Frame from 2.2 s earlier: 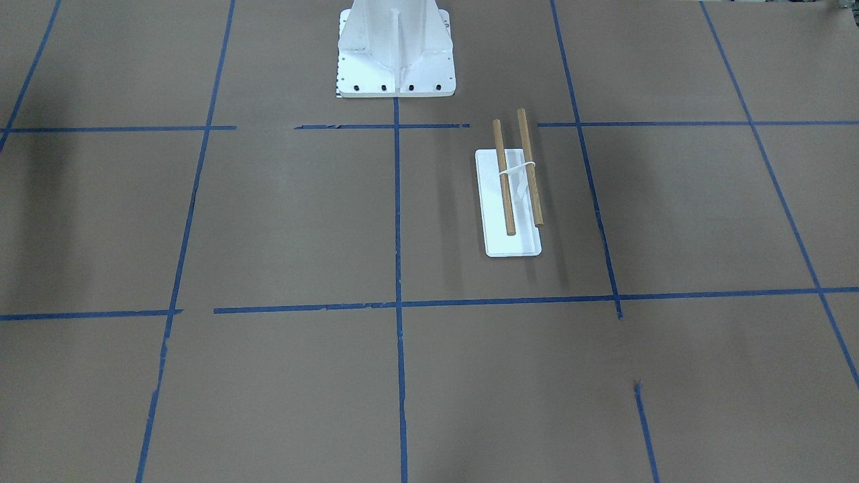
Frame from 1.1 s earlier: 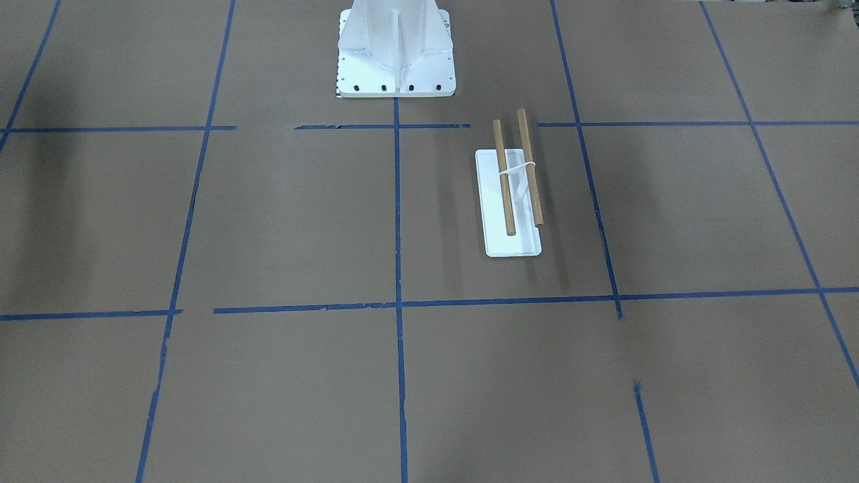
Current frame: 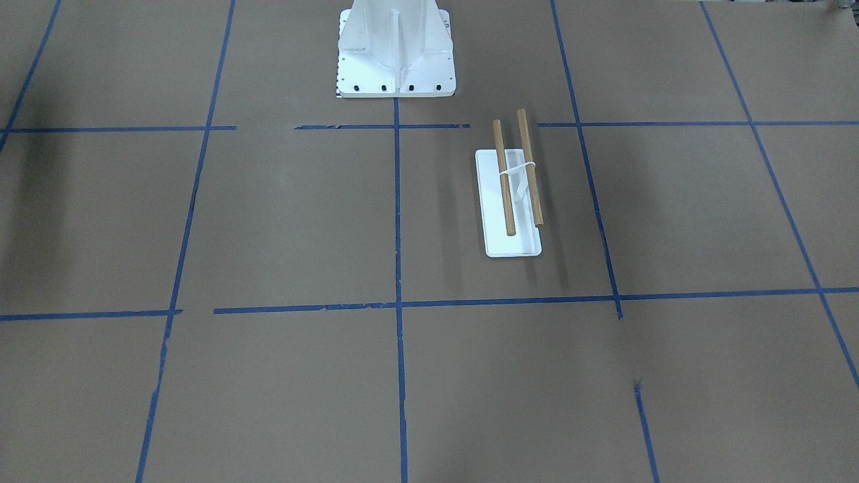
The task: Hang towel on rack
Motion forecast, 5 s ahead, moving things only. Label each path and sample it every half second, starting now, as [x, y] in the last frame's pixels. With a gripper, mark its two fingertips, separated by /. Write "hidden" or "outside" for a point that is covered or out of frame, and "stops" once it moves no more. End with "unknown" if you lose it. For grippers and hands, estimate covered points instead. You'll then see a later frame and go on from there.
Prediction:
purple towel: hidden hidden hidden hidden hidden hidden hidden [99, 180] [246, 150] [323, 142] [347, 150]
robot's left gripper: outside outside outside outside outside outside outside [815, 201]/[766, 191] [642, 173]/[601, 160] [491, 142]/[452, 142] [427, 129]/[394, 148]
robot's right gripper: outside outside outside outside outside outside outside [49, 123]/[48, 123] [230, 76]/[229, 77] [317, 82]/[316, 83] [360, 100]/[358, 100]

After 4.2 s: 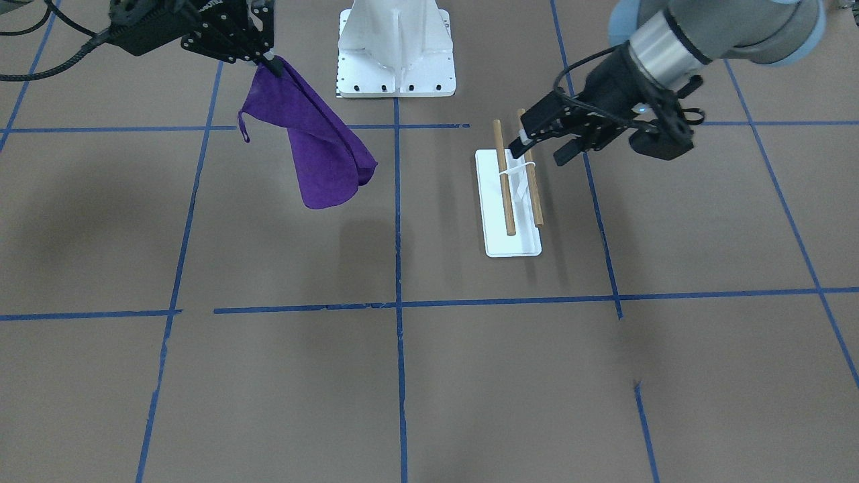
purple towel: [310, 137] [334, 145] [358, 154] [373, 158] [380, 157] [385, 159] [391, 158] [407, 155] [456, 149] [496, 151] [506, 164]
robot's left gripper: [562, 162]/[521, 153] [451, 134]/[414, 143] [417, 123]/[388, 147] [403, 112]/[378, 142] [397, 114]/[376, 139] [382, 125]/[380, 127] [383, 126]/[381, 127] [409, 127]/[408, 128] [463, 121]/[461, 121] [528, 120]/[526, 119] [563, 143]/[561, 143]
robot's right gripper: [278, 73]/[277, 74] [339, 89]/[337, 89] [369, 104]/[368, 104] [377, 101]/[376, 102] [380, 99]/[379, 100] [382, 98]/[380, 98] [393, 92]/[365, 99] [357, 80]/[304, 96] [301, 114]/[249, 129] [295, 124]/[243, 136] [292, 127]/[240, 139]

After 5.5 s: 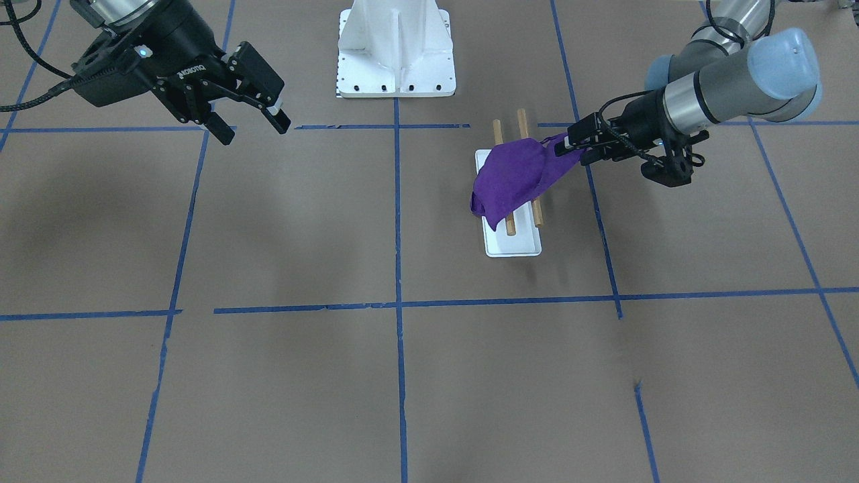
robot's left gripper: [575, 160]/[557, 153] [593, 174]/[561, 162] [664, 223]/[628, 206] [804, 255]/[757, 235] outside outside outside outside outside outside outside
robot's right gripper: [285, 130]/[234, 141] [268, 135]/[217, 144] [135, 179]/[81, 185] outside outside outside outside outside outside outside outside

